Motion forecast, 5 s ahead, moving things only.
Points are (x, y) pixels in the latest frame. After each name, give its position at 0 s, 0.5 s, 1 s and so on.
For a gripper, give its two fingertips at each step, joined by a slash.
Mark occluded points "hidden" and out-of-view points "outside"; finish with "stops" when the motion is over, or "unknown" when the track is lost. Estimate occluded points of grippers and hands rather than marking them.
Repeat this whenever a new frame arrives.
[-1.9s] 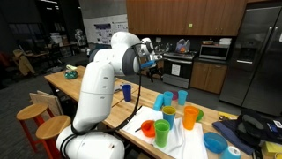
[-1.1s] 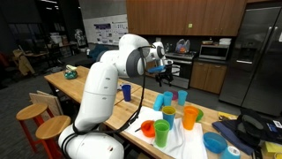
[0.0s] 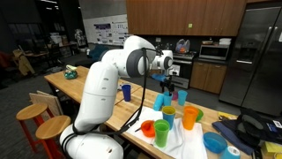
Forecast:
gripper: (170, 96)/(163, 92) (172, 96)/(166, 92) (173, 100)/(167, 96) (172, 100)/(166, 96) (175, 99)/(169, 95) (177, 99)/(170, 95) (176, 94)/(169, 91) (173, 95)/(166, 92) (173, 98)/(166, 95) (174, 101)/(167, 98) (173, 106)/(168, 103)

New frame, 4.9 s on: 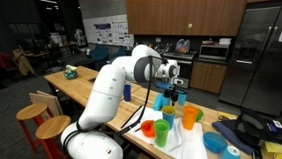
light blue plastic cup: (167, 99) (167, 99) (167, 97) (161, 87) (152, 87) (146, 86) (140, 86) (138, 86) (138, 90) stops
gripper: (174, 105)/(168, 102) (171, 105)/(170, 105) (171, 100)/(171, 100) (166, 88)/(166, 88) (157, 86)/(156, 86) (149, 89)/(148, 89) (143, 88)/(143, 88) (140, 87)/(140, 87) (141, 91)/(141, 91) (141, 91)/(141, 91) (145, 90)/(141, 90)

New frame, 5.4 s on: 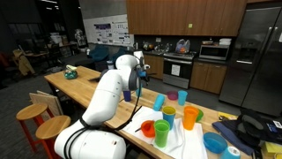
gripper: (147, 86)/(140, 86) (149, 78)/(142, 78) (163, 76)/(155, 75) (166, 81)/(158, 78) (163, 83)/(156, 81) (154, 88)/(148, 85) (154, 88)/(149, 85) (160, 92)/(154, 88) (165, 93)/(159, 88) (160, 92)/(155, 88) (162, 94)/(158, 90)

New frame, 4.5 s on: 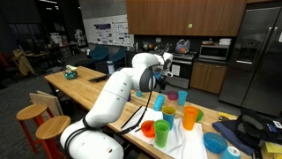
light blue plastic cup: (159, 101) (159, 101) (159, 101) (159, 101) (159, 101) (159, 101) (159, 101) (158, 101) (156, 101) (157, 98) (160, 92)
light blue plastic cup: (158, 104) (158, 104) (158, 104) (158, 104) (158, 104) (158, 104) (157, 104) (156, 104) (154, 105) (155, 102) (157, 97)
gripper: (160, 92)/(155, 88) (162, 94)/(158, 90) (163, 96)/(159, 91) (164, 97)/(160, 93) (164, 97)/(160, 93) (166, 99)/(161, 94) (164, 100)/(160, 96) (163, 101)/(159, 98) (162, 100)/(160, 99) (163, 97)/(162, 97) (165, 90)/(165, 90)

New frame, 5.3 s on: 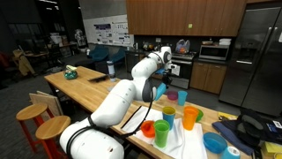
light blue plastic cup: (161, 89) (164, 87) (163, 84) (162, 81) (160, 80) (158, 80) (153, 81) (152, 79) (153, 77) (151, 75) (150, 73)
light blue plastic cup: (158, 94) (162, 93) (162, 90) (160, 85) (159, 84) (157, 88) (152, 90) (151, 90) (153, 90) (155, 90) (157, 90)
gripper: (166, 88)/(166, 88) (170, 85)/(169, 85) (168, 81)/(167, 81) (167, 76)/(166, 76) (165, 75)/(164, 75) (164, 76)/(163, 75) (156, 76)/(156, 76) (155, 76)/(155, 76) (156, 70)/(155, 70) (153, 69)/(153, 69) (153, 67)/(153, 67)

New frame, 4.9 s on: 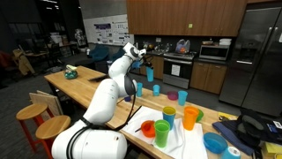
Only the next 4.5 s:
light blue plastic cup: (150, 74) (151, 69) (150, 67) (149, 68) (147, 72) (147, 73) (147, 75) (147, 79) (146, 81) (145, 85)
light blue plastic cup: (156, 90) (161, 91) (164, 93) hidden hidden hidden hidden hidden hidden hidden
gripper: (153, 68)/(152, 68) (154, 62)/(153, 62) (152, 60)/(151, 60) (151, 61)/(150, 61) (149, 65)/(149, 65) (150, 67)/(149, 67) (150, 68)/(149, 68) (150, 73)/(149, 73) (150, 75)/(149, 75) (149, 78)/(148, 78)

